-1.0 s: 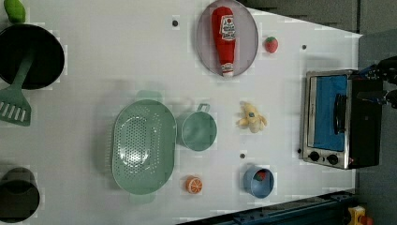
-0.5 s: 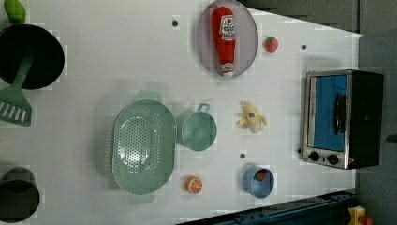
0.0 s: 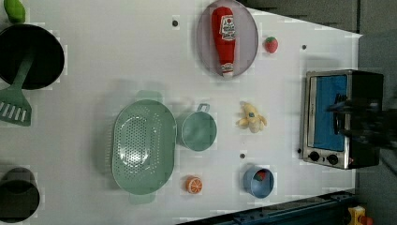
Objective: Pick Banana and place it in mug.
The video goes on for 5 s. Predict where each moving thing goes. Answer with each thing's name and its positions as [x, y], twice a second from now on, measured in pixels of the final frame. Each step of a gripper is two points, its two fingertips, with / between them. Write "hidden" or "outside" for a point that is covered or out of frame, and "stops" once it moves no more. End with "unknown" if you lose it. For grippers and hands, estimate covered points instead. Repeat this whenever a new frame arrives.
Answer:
yellow plush peeled banana: [252, 117] [252, 117] [252, 116] [253, 115] [257, 108] [271, 108] [325, 115] [304, 122] [251, 132] [211, 135] [197, 131]
black robot gripper: [327, 109]/[340, 132] [266, 118]/[284, 132] [256, 119]/[269, 129] [246, 120]/[254, 125] [246, 115]/[249, 118] [260, 115]/[263, 119] [313, 124]/[314, 127] [289, 132]/[291, 136] [236, 144]/[239, 151] [197, 145]/[201, 152] [188, 130]/[204, 152]

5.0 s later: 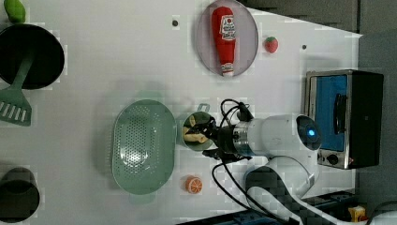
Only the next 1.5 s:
black robot gripper: [185, 132]/[202, 154] [214, 112]/[230, 137] [290, 92]/[304, 125] outside

